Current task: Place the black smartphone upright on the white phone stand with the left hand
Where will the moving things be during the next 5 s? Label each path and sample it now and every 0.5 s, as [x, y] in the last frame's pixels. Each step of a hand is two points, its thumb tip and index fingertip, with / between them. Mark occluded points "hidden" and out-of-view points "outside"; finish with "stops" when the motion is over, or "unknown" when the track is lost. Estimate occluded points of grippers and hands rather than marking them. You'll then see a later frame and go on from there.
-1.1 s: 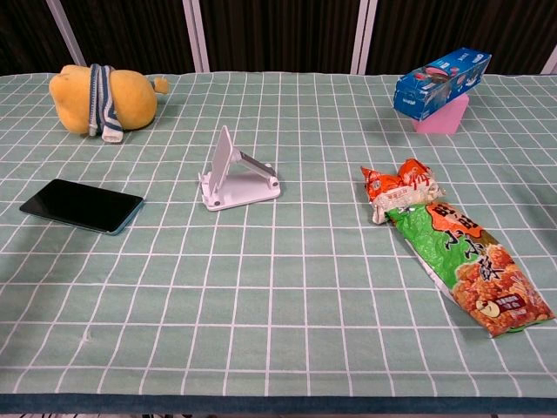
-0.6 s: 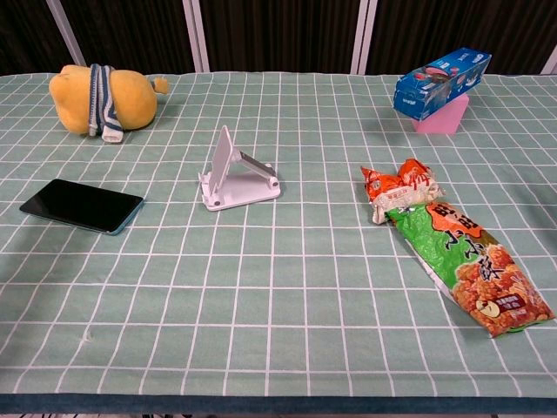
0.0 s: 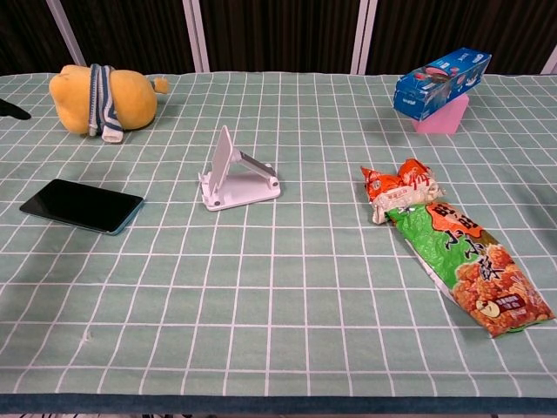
black smartphone: [83, 206] [83, 206] [83, 206] [83, 206] [84, 206] [84, 206] [86, 206] [93, 176] [119, 126] [160, 110] [198, 116]
left robot hand: [0, 174]/[30, 117] [25, 206]/[78, 146] [50, 219]/[102, 167] [67, 228]/[115, 178] [73, 229]/[117, 186] [74, 228]/[114, 190] [76, 227]/[116, 189] [84, 199]/[120, 158] [114, 150]/[133, 108] [161, 130]/[162, 94] [203, 132]/[204, 95]

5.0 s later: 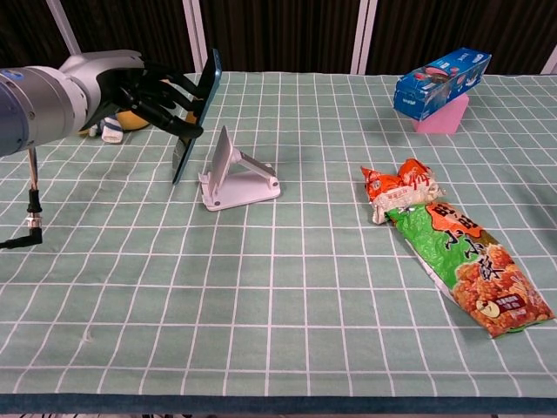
black smartphone: [198, 116] [212, 122] [220, 129] [223, 132] [222, 134] stops
left robot hand: [203, 132]/[204, 95] [217, 136]/[218, 99] [226, 142]/[225, 105] [229, 146]/[228, 108] [228, 148]/[227, 110] [229, 152]/[230, 111] [229, 152]/[229, 113] [228, 155]/[229, 115] [221, 158]/[225, 113] [223, 172]/[215, 103] [172, 155]/[162, 78]

